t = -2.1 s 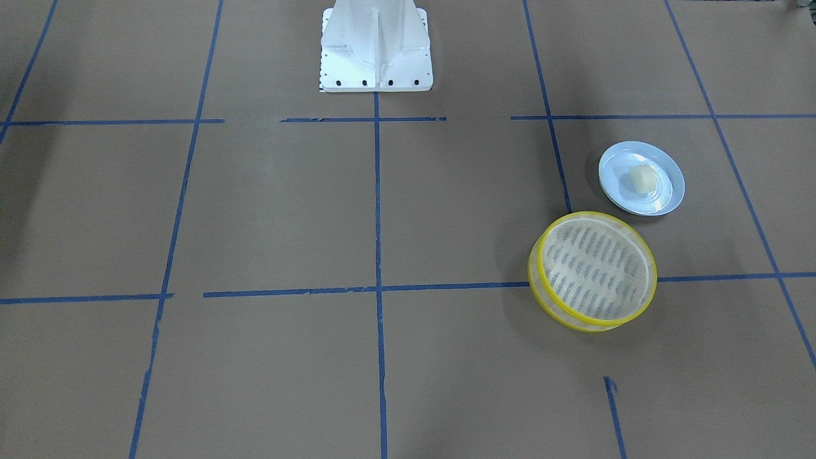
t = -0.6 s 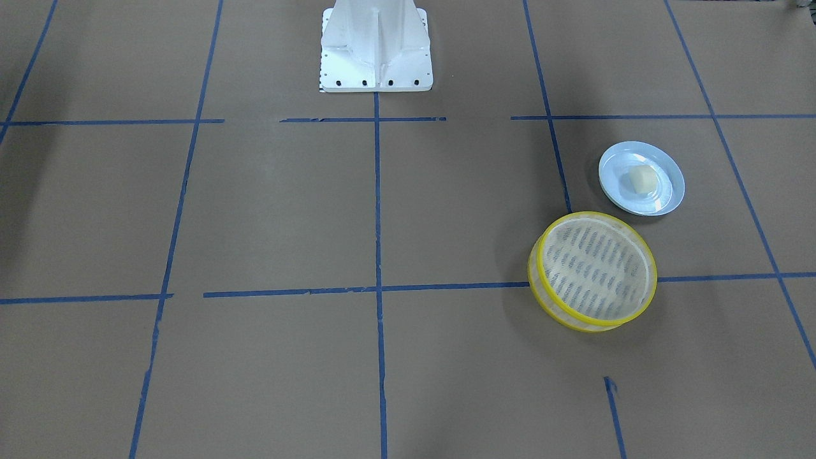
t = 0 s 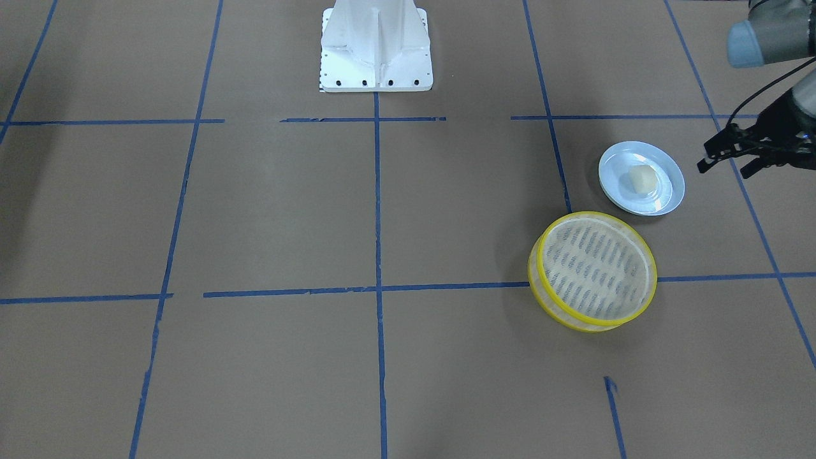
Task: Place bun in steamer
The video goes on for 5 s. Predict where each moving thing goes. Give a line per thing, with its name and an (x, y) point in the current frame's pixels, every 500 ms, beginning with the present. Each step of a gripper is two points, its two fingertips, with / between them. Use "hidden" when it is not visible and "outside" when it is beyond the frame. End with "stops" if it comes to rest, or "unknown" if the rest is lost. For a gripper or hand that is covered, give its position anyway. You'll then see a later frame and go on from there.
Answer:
white bun: (643, 179) (643, 179) (643, 179) (643, 179) (643, 179) (643, 179) (645, 184) (642, 202) (628, 246) (614, 265) (602, 267)
robot's left gripper: (739, 174)/(699, 170) (678, 174)/(640, 176) (670, 178)/(633, 180) (656, 176)/(623, 179) (644, 178)/(628, 179) (636, 177)/(632, 177) (640, 171)/(637, 171) (635, 197)/(632, 197) (621, 247)/(617, 247) (597, 264)/(592, 265) (588, 264)/(578, 265)

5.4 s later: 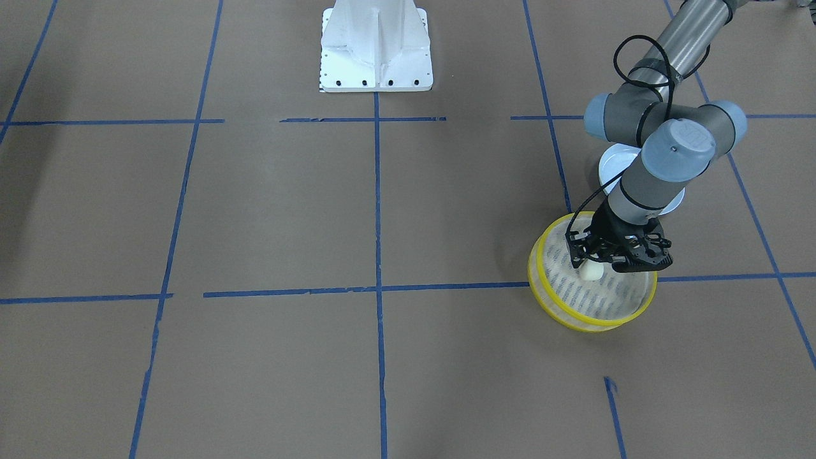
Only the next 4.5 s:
robot's left gripper: (591, 263)/(574, 264) (600, 261)/(569, 263) (608, 260)/(572, 262) (684, 257)/(643, 258) outside/(777, 216) outside outside stops

